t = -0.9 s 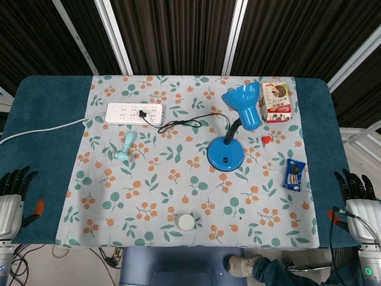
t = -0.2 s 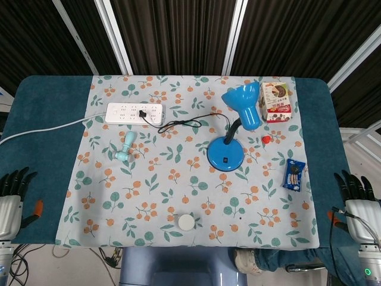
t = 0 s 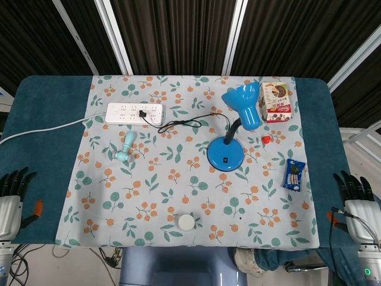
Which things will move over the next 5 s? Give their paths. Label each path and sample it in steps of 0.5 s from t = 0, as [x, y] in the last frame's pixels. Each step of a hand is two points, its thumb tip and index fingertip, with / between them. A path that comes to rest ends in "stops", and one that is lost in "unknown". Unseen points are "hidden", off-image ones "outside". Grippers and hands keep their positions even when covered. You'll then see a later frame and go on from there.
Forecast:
right robot hand: [329, 212]/[333, 175] [317, 215]/[318, 178] [279, 192]/[268, 164] [246, 186]/[235, 161] [233, 185]/[224, 160] [237, 184]/[226, 159] [238, 184]/[227, 160] [237, 184]/[226, 160] [237, 185]/[226, 160] [238, 182]/[228, 157] [262, 188]/[253, 155]

